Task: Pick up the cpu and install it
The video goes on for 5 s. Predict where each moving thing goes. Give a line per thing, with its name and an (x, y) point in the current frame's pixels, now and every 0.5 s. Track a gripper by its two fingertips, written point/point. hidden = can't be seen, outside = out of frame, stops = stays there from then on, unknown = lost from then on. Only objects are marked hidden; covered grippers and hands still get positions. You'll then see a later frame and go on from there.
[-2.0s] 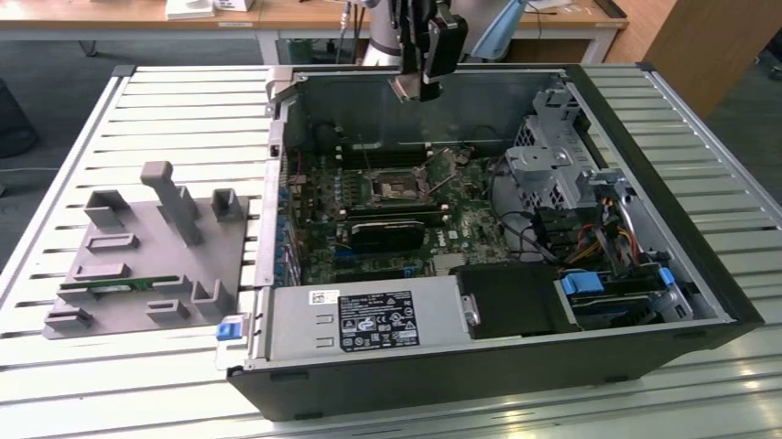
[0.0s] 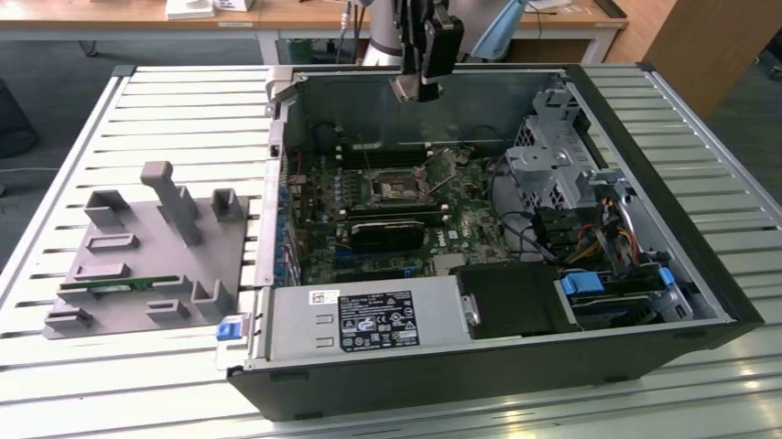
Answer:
silver CPU chip: (411, 87) (410, 88) (409, 90) (408, 91) (408, 94) (408, 97) (408, 101) (408, 104) (407, 109) (407, 114) (406, 119)
gripper: (426, 107)/(414, 84) (426, 107)/(414, 84) (425, 108)/(413, 85) (424, 111)/(413, 88) (424, 113)/(412, 90) (424, 116)/(412, 93) (423, 118)/(412, 95) (424, 122)/(412, 99) (422, 128)/(411, 105) (420, 134)/(412, 111) (419, 138)/(411, 116)

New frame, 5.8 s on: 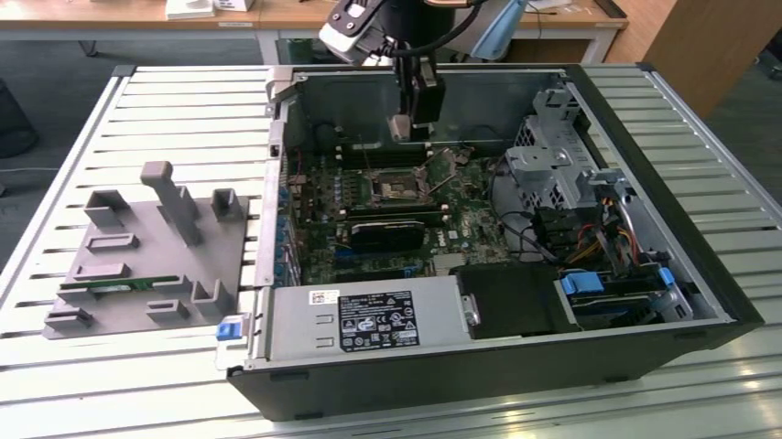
silver CPU chip: (404, 127) (404, 132) (404, 137) (404, 141) (402, 142) (399, 143) (399, 147) (398, 152) (398, 155) stops
gripper: (418, 146)/(410, 123) (417, 150)/(409, 127) (416, 156)/(409, 133) (415, 160)/(408, 137) (413, 160)/(405, 138) (410, 161)/(403, 139) (409, 164)/(403, 142) (408, 170)/(402, 148) (407, 173)/(402, 151) (406, 176)/(401, 155) (405, 178)/(400, 157)

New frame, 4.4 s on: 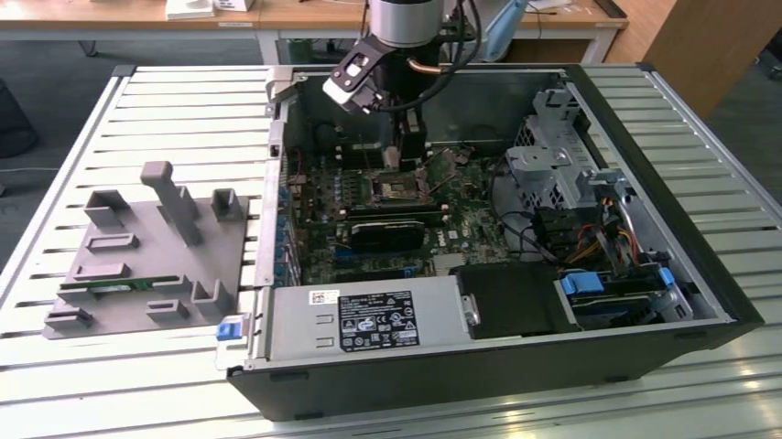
silver CPU chip: (397, 157) (396, 160) (396, 162) (396, 166) (396, 170) (396, 173) (396, 175) (395, 177) stops
gripper: (406, 175)/(401, 154) (405, 178)/(400, 157) (405, 180)/(399, 159) (404, 183)/(399, 162) (403, 187)/(398, 167) (403, 190)/(398, 170) (403, 193)/(398, 173) (402, 195)/(397, 175) stops

